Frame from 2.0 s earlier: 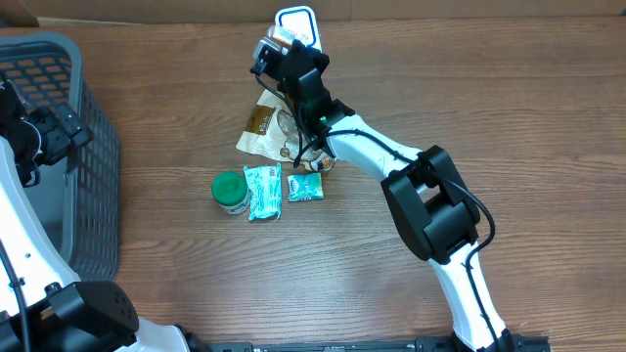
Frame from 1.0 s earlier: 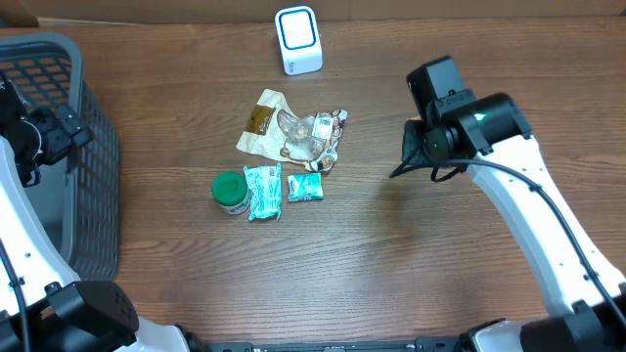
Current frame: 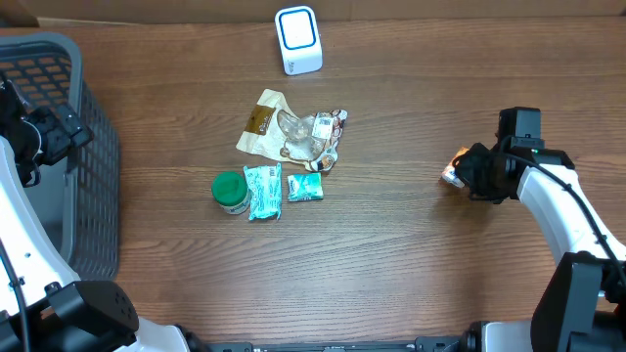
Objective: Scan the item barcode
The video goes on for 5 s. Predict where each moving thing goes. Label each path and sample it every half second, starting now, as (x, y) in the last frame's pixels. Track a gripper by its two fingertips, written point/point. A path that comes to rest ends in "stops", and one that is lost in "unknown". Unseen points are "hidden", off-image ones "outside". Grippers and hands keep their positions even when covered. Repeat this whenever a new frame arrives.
small orange packet: (458, 168) (462, 181) hidden hidden hidden hidden hidden hidden hidden hidden hidden
small teal tissue packet: (305, 187) (305, 187) (305, 187) (305, 187) (306, 190) (320, 190) (340, 186) (340, 191) (339, 194) (340, 195) (345, 195)
robot's right gripper: (462, 175)/(463, 176) (442, 180)/(458, 190) (333, 136)/(355, 134) (310, 174)/(329, 170) (314, 185)/(316, 184) (333, 188)/(333, 188) (355, 191)/(356, 191) (338, 192)/(369, 186) (338, 188)/(357, 176) (342, 193)/(354, 186) (348, 191)/(363, 187)

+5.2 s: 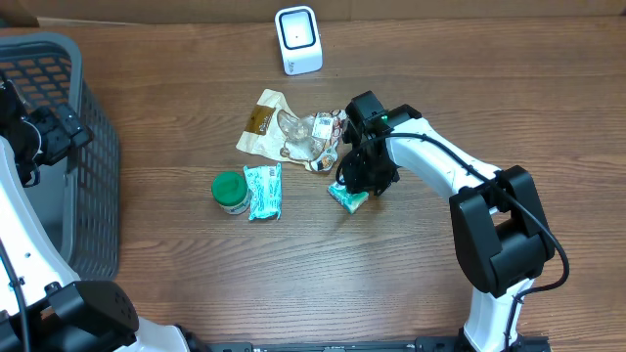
small teal tissue packet: (348, 195) (344, 198) (344, 198) (341, 198) (340, 180) (349, 136) (355, 114) (353, 124) (341, 155) (338, 121) hidden
robot's right gripper: (351, 190)/(364, 188) (344, 188)/(366, 186) (348, 194)/(369, 192) (351, 201)/(360, 200) (343, 201)/(343, 201) (352, 138)/(352, 138) (369, 126)/(369, 126) (369, 128)/(369, 128) (356, 162)/(356, 162) (360, 129)/(360, 129) (337, 31)/(337, 31)

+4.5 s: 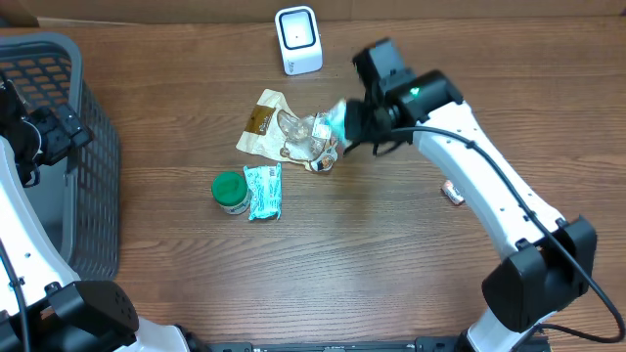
small teal tissue packet: (338, 121) hidden hidden (296, 17) (309, 21) (280, 51) (309, 89) (425, 142) (439, 161) (438, 166) (437, 166)
robot's right gripper: (360, 129)/(360, 129) (337, 31)/(337, 31) (313, 21)/(313, 21) (311, 26)/(311, 26) (326, 25)/(326, 25) (294, 51)/(295, 51) (336, 115)/(336, 115) (440, 151)/(440, 151) (452, 164)/(455, 166) (442, 179)/(453, 184) (380, 133)/(403, 139)

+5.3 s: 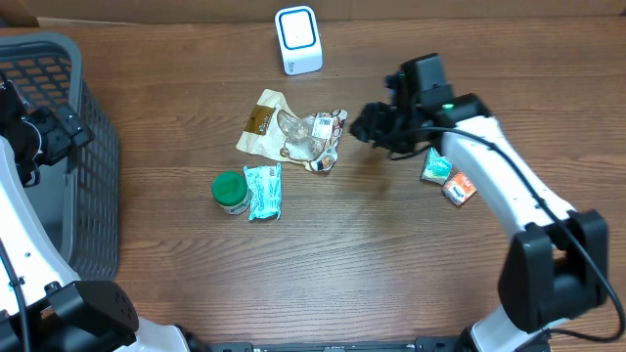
beige and brown snack pouch: (291, 132) (291, 132) (291, 131) (289, 135) (367, 149) (385, 146) (383, 148) (369, 161) (356, 173) (345, 183) (341, 182)
robot's right gripper: (351, 131)/(373, 138) (246, 123)/(268, 122) (247, 127)/(266, 127) (268, 155)/(289, 156) (340, 160)/(364, 163) (359, 121)/(388, 123) (379, 91)/(406, 96) (339, 122)/(363, 123) (288, 190)/(311, 181) (340, 148)/(371, 145) (370, 170)/(400, 175)

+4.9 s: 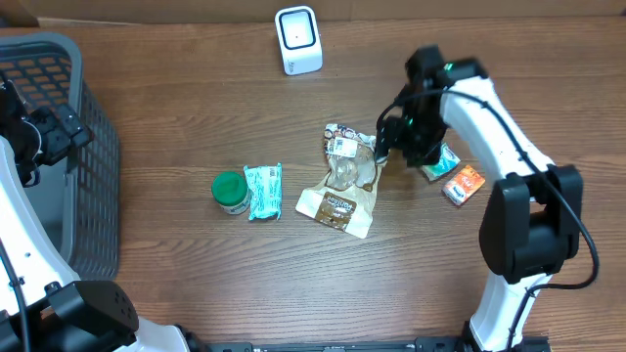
beige and brown snack pouch: (344, 182) (330, 183) (316, 183) (306, 184) (295, 187) (283, 191) (288, 199) (266, 210) (261, 213) stops
long light-blue wipes pack: (263, 192) (262, 193) (262, 194) (260, 195) (248, 198) (234, 202) (229, 203) (226, 204) (219, 207) stops
jar with green lid: (231, 193) (229, 193) (227, 193) (226, 193) (213, 193) (199, 194) (193, 195) (193, 195) (188, 195) stops
robot's right gripper: (375, 160)/(406, 166) (364, 183)/(389, 190) (333, 175)/(354, 180) (315, 175)/(336, 177) (292, 187)/(308, 188) (300, 175)/(309, 175) (306, 180)/(306, 180) (294, 185)/(294, 185) (276, 184)/(280, 183) (298, 193)/(308, 193) (286, 208)/(303, 209)

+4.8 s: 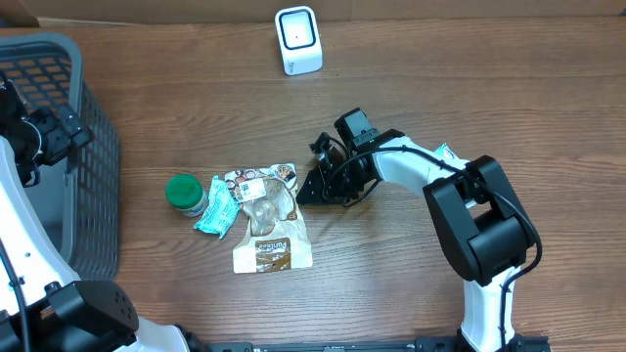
beige and brown snack pouch: (268, 218) (255, 217) (258, 213) (275, 206) (292, 199) (311, 172) (330, 138) (332, 130) (326, 154) (339, 124) hidden
robot's right gripper: (300, 202)/(312, 202) (265, 209)/(281, 211) (270, 198)/(271, 198) (292, 191)/(292, 191) (303, 173)/(303, 173) (304, 154)/(304, 154) (357, 105)/(357, 105) (355, 99)/(355, 99) (327, 139)/(327, 139) (350, 106)/(350, 106) (342, 30)/(342, 30)

